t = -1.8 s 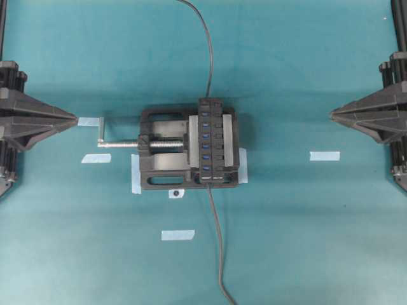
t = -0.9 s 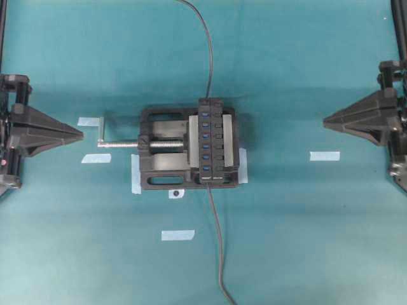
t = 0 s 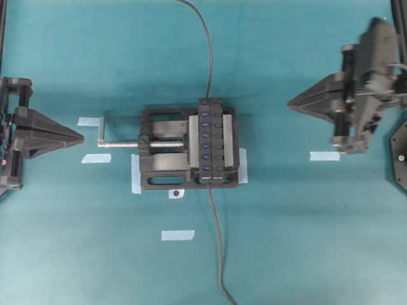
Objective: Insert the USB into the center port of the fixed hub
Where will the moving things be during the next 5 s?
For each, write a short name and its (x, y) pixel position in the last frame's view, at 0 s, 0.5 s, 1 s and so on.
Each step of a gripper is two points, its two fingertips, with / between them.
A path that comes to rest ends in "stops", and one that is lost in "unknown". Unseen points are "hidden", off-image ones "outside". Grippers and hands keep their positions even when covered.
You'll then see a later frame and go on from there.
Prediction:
robot's left gripper: (71, 128)/(71, 129) (66, 127)/(65, 129) (65, 127)/(64, 129) stops
robot's right gripper: (291, 103)/(291, 103) (269, 95)/(269, 94) (244, 94)/(244, 94) (223, 94)/(223, 94) (220, 94)/(220, 94) (214, 98)/(215, 94) (209, 110)/(214, 79) (204, 112)/(210, 81) (201, 110)/(205, 83) (202, 104)/(204, 89) (203, 101)/(203, 97)

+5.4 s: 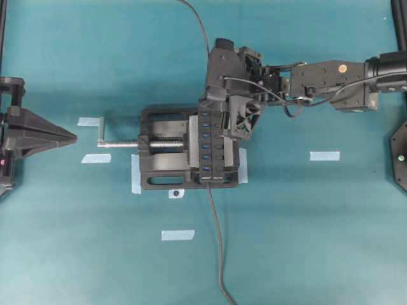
robot's right gripper: (203, 100)/(203, 96) (203, 96)/(203, 93) (201, 105)/(201, 102) (200, 118)/(200, 115) (200, 124)/(200, 121) (201, 129)/(202, 126) stops

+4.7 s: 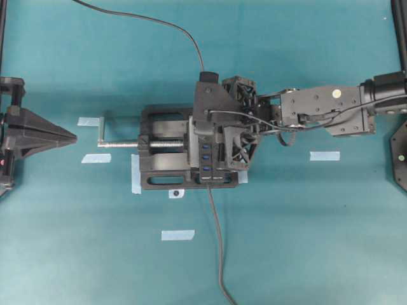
robot's right gripper: (202, 132)/(202, 128) (205, 131)/(206, 128) (207, 131)/(207, 128) (207, 132)/(208, 128) (208, 133)/(209, 129) (206, 130)/(207, 127) (200, 134)/(202, 123) (198, 139)/(202, 107) (200, 136)/(204, 103) (205, 136)/(209, 103) (214, 140)/(217, 106)

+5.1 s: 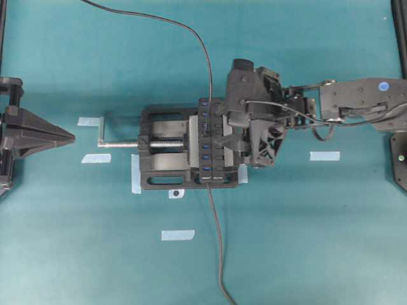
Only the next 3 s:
robot's right gripper: (216, 141)/(219, 107) (228, 141)/(231, 106) (238, 141)/(240, 105) (244, 145)/(246, 109) stops

